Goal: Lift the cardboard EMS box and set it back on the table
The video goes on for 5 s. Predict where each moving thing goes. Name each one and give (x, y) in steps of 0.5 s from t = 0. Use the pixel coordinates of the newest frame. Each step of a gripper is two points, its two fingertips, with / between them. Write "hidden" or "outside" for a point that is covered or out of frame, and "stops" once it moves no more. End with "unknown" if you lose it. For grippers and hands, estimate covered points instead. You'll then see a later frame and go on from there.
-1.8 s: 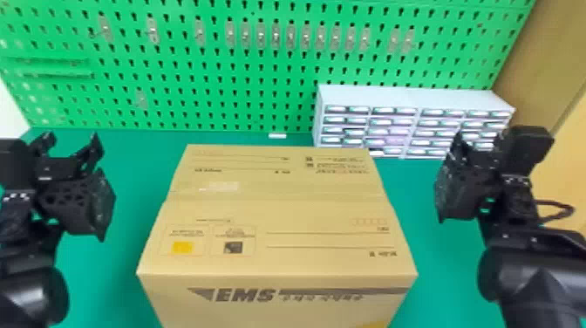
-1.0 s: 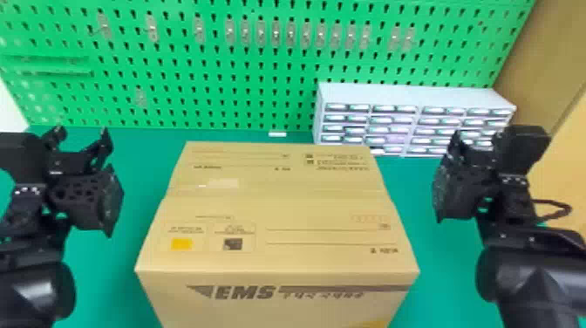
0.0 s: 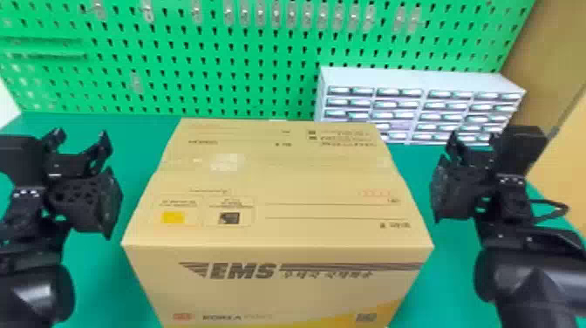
cardboard EMS box: (277, 228) (277, 219) (277, 219) (277, 219) (277, 219) (277, 219) (277, 219) (274, 219) (271, 218) (268, 218) (264, 217)
left gripper: (60, 129)/(105, 132) (60, 129)/(104, 131) (60, 134)/(104, 135) (60, 138)/(104, 139) (60, 141)/(104, 142) (61, 141)/(104, 141) (61, 141)/(104, 141) (75, 140)/(117, 140) (89, 138)/(130, 140) (100, 137)/(141, 139) (104, 137)/(145, 139)
right gripper: (453, 131)/(494, 134) (452, 130)/(494, 133) (451, 139)/(490, 142) (449, 147)/(487, 150) (448, 151)/(484, 156) (447, 150)/(482, 155) (447, 148)/(479, 155) (431, 145)/(463, 151) (415, 143)/(446, 146) (401, 140)/(432, 143) (395, 138)/(427, 141)

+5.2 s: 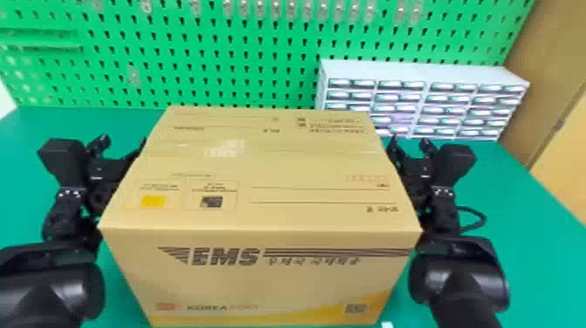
cardboard EMS box: (263, 216) (259, 215) (256, 209) (252, 193) (251, 185) (251, 184) (250, 185) (249, 205) (250, 212) (250, 216) (251, 219)
left gripper: (105, 137)/(146, 138) (103, 135)/(144, 137) (98, 127)/(140, 130) (89, 108)/(132, 110) (84, 99)/(128, 101) (83, 97)/(127, 100) (83, 97)/(127, 100) (83, 109)/(127, 111) (78, 118)/(121, 119) (72, 125)/(115, 127) (66, 133)/(109, 134)
right gripper: (393, 137)/(425, 140) (387, 136)/(420, 138) (384, 125)/(417, 127) (384, 102)/(417, 104) (384, 90)/(417, 93) (384, 88)/(418, 91) (384, 89)/(418, 91) (386, 105)/(418, 108) (393, 118)/(425, 120) (401, 129)/(433, 131) (409, 140)/(441, 142)

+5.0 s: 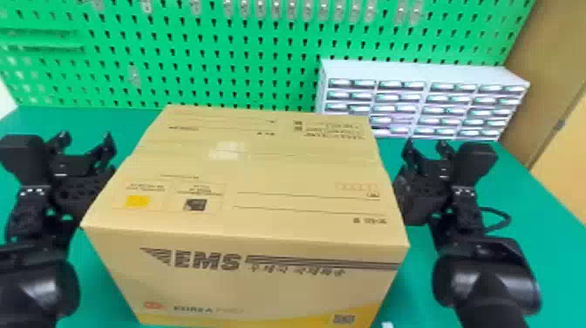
left gripper: (66, 133)/(109, 134) (55, 134)/(99, 134) (44, 135)/(89, 134) (38, 134)/(83, 134) stops
right gripper: (409, 140)/(441, 142) (421, 140)/(455, 142) (433, 139)/(468, 143) (441, 139)/(477, 143) (443, 137)/(479, 141) (444, 135)/(480, 139) (446, 134)/(483, 137) stops

